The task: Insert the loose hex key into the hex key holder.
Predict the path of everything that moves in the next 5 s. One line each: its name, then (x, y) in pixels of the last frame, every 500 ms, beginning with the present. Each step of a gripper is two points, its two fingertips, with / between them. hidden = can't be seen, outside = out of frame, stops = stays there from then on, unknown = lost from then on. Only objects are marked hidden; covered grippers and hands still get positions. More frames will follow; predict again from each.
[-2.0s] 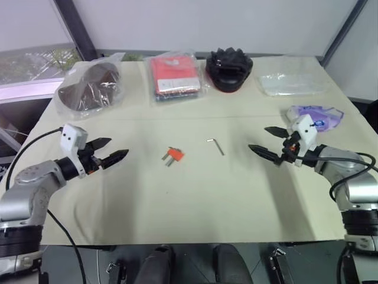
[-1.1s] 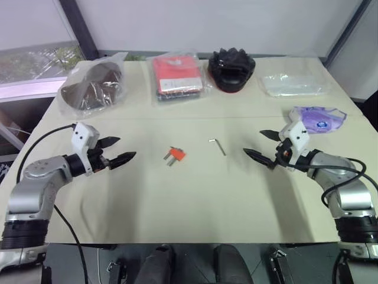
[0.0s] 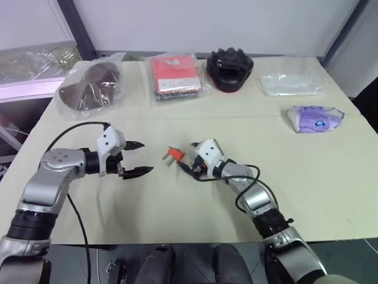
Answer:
orange hex key holder: (175, 155) (172, 154) (173, 142) (173, 130) (172, 119) (171, 112) (170, 111) (166, 114) (162, 137) (166, 142) (169, 139)
silver hex key: (218, 146) (214, 145) hidden hidden hidden hidden hidden hidden (214, 146) (214, 146) (210, 129)
left gripper: (145, 146)/(154, 167) (145, 147)/(155, 169) (155, 133)/(164, 153) (166, 120)/(173, 137) (175, 108)/(181, 123) (177, 106)/(184, 120) (177, 108)/(182, 115) (175, 114)/(178, 117) (170, 137)/(173, 140) (174, 141)/(177, 144) (177, 138)/(180, 141)
right gripper: (191, 144)/(177, 162) (180, 150)/(175, 157) (180, 137)/(178, 145) (180, 123)/(180, 133) (179, 111)/(181, 122) (179, 105)/(180, 117) (179, 106)/(179, 123) (191, 96)/(186, 126) (213, 131)/(204, 149) (214, 141)/(208, 148) (210, 125)/(209, 129)

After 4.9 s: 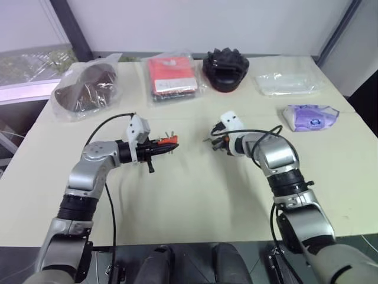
orange hex key holder: (168, 142) (174, 125) (181, 109) (182, 108) (182, 107) (181, 107) (181, 110) (181, 110) (180, 109) (181, 114) (182, 116)
silver hex key: (213, 144) (198, 67) (190, 80) (188, 82) (189, 82) (190, 84) (189, 91) (187, 93) (188, 94) (189, 106) (189, 110)
left gripper: (176, 141)/(179, 144) (182, 124)/(185, 127) (191, 108)/(194, 111) (191, 107)/(194, 110) (191, 106)/(194, 109) (190, 106)/(193, 109) (190, 108)/(193, 111) (190, 108)/(193, 111) (190, 108)/(193, 110) (190, 113)/(193, 115) (190, 116)/(193, 118)
right gripper: (212, 141)/(212, 146) (200, 60)/(196, 62) (191, 73)/(188, 75) (189, 74)/(186, 76) (190, 74)/(187, 76) (192, 76)/(189, 79) (191, 82)/(188, 85) (189, 86)/(186, 89) (193, 90)/(186, 95) (198, 90)/(185, 102) (195, 97)/(183, 109)

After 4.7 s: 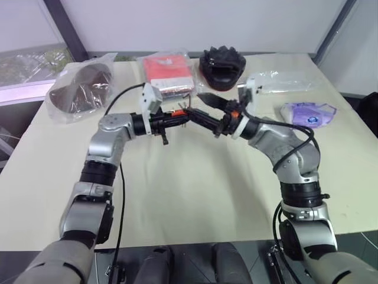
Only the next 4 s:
orange hex key holder: (181, 115) (182, 117) (182, 120) (183, 121) (183, 121) (183, 120) (182, 119) (184, 134) (181, 154)
silver hex key: (189, 108) (190, 110) (190, 113) (190, 114) (191, 115) (190, 114) (190, 114) (190, 126) (185, 147)
left gripper: (190, 114)/(193, 117) (190, 117)/(193, 119) (191, 119)/(194, 121) (191, 120)/(194, 123) (192, 120)/(195, 123) (191, 119)/(194, 122) (191, 118)/(194, 121) (193, 134)/(196, 136) (193, 151)/(196, 149)
right gripper: (197, 95)/(182, 109) (193, 99)/(184, 108) (190, 103)/(185, 107) (191, 101)/(185, 108) (193, 100)/(186, 108) (197, 100)/(185, 111) (201, 100)/(185, 113) (223, 131)/(214, 156) (222, 133)/(213, 159)

